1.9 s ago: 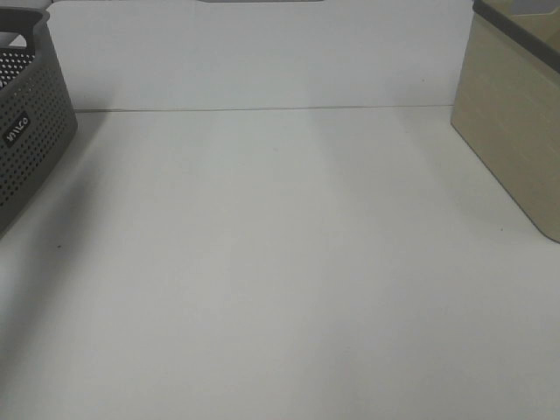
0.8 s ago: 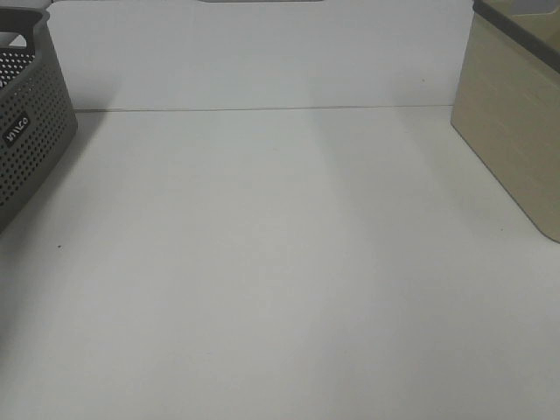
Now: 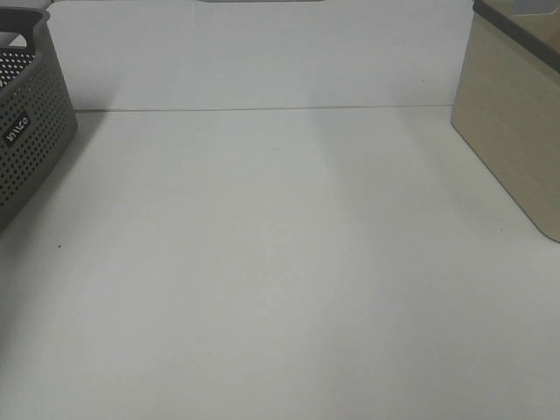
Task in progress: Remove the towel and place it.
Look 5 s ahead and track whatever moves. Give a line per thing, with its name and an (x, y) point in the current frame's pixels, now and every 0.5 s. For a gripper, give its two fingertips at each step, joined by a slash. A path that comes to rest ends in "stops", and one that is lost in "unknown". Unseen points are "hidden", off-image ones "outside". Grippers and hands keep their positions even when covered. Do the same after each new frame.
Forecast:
blue towel: hidden hidden hidden hidden (4, 82) (48, 60) (88, 88) (107, 94) (107, 102) (107, 110) (107, 118)
right gripper: outside outside outside outside outside outside (413, 163)/(441, 105) (331, 95)/(340, 56) (264, 122)/(272, 68) (198, 148)/(203, 79) (187, 184)/(183, 119)

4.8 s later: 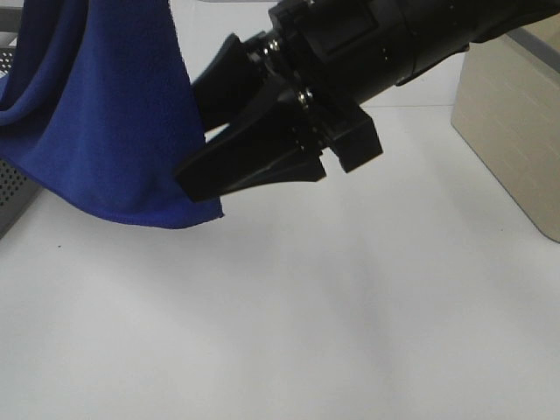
blue towel: (107, 115) (107, 121) (110, 118) (110, 114) (112, 112) (115, 111) (128, 95) (150, 55) (172, 69) (311, 121) (297, 93)
right gripper: (182, 186)/(182, 108) (191, 183)/(185, 134) (172, 195)/(180, 154) (160, 200)/(174, 173) (159, 194)/(167, 182) (165, 184)/(169, 178) (210, 158)/(212, 155) (282, 63)/(284, 60) outside outside outside

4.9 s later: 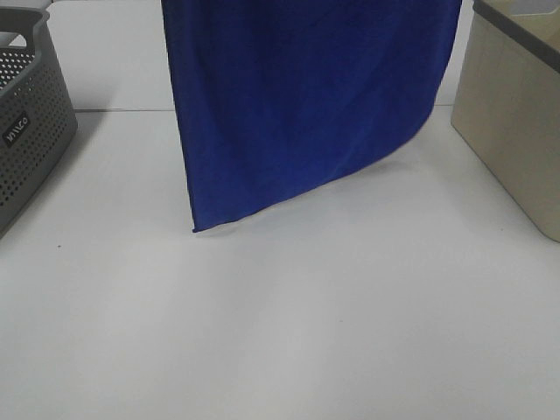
blue towel: (299, 93) (280, 96) (266, 94) (262, 71) (267, 66) (268, 66) (260, 65) (259, 73) (260, 92) (258, 95) (252, 68)

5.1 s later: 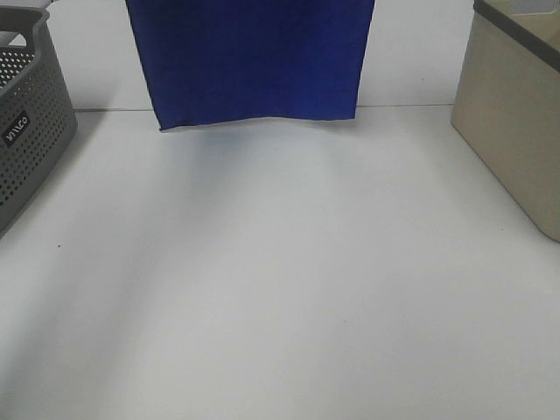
blue towel: (250, 60) (284, 67) (266, 79) (245, 86) (262, 132) (273, 226) (278, 252) (283, 278) (287, 298) stops
left gripper: outside outside outside outside (19, 121)/(21, 125) (16, 282)/(17, 285) outside outside outside outside outside
right gripper: outside outside outside outside (466, 74)/(469, 74) (490, 236)/(493, 236) outside outside outside outside outside

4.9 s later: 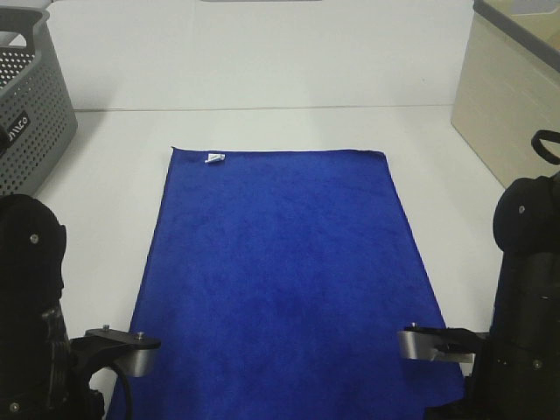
left gripper: outside outside outside outside (36, 398)/(97, 394) (12, 234)/(64, 234) (10, 144)/(64, 144) (44, 138)/(100, 137) (94, 156)/(143, 155) (134, 167)/(178, 167) (137, 165)/(181, 165)
right gripper: outside outside outside outside (426, 328)/(484, 320) (421, 171)/(476, 166) (414, 98)/(473, 94) (397, 113)/(460, 110) (372, 143)/(428, 142) (352, 161)/(402, 161) (349, 167)/(396, 166)

